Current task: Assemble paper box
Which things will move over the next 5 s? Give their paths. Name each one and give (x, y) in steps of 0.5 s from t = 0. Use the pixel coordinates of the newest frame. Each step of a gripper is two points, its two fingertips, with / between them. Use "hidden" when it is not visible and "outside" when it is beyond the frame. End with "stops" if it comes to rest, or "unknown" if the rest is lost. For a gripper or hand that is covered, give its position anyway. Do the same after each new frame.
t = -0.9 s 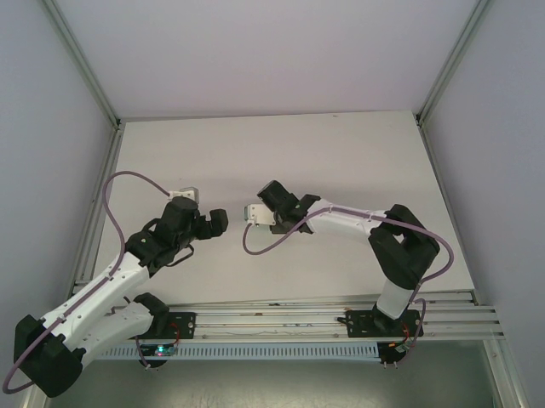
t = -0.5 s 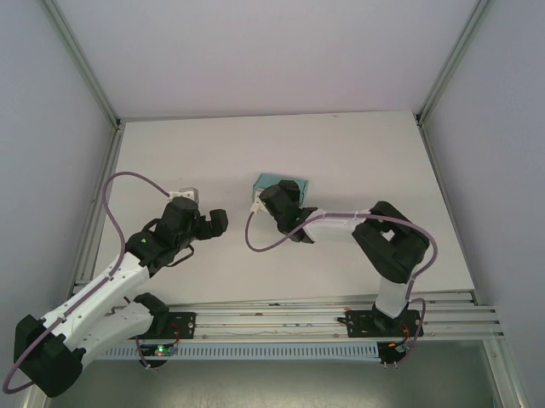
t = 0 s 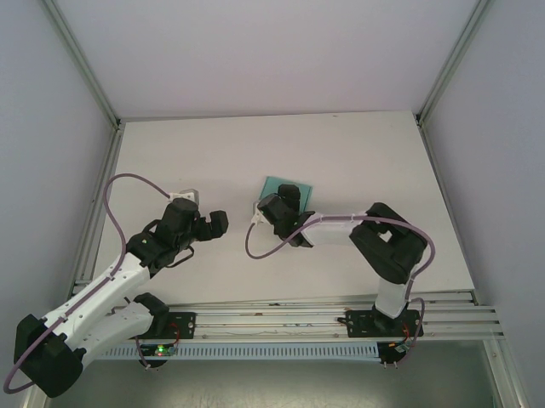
robot's left gripper: (192, 220)/(221, 215) (221, 221)/(247, 219) (273, 218)/(292, 220) (278, 215)/(296, 216) (279, 214)/(291, 213) (283, 206)/(292, 206) (279, 210)/(290, 210) (267, 215)/(286, 216) (249, 209)/(277, 210) (153, 192)/(183, 181) (153, 200)/(183, 195)
robot's right gripper: (282, 216)/(286, 190) (281, 207)/(297, 181) (290, 177)/(307, 169) (281, 187)/(292, 182) (278, 187)/(284, 183) (278, 180)/(283, 176) (278, 180)/(285, 177) (272, 185)/(283, 181) (281, 175)/(304, 169) (339, 169)/(368, 168) (357, 189)/(386, 190)

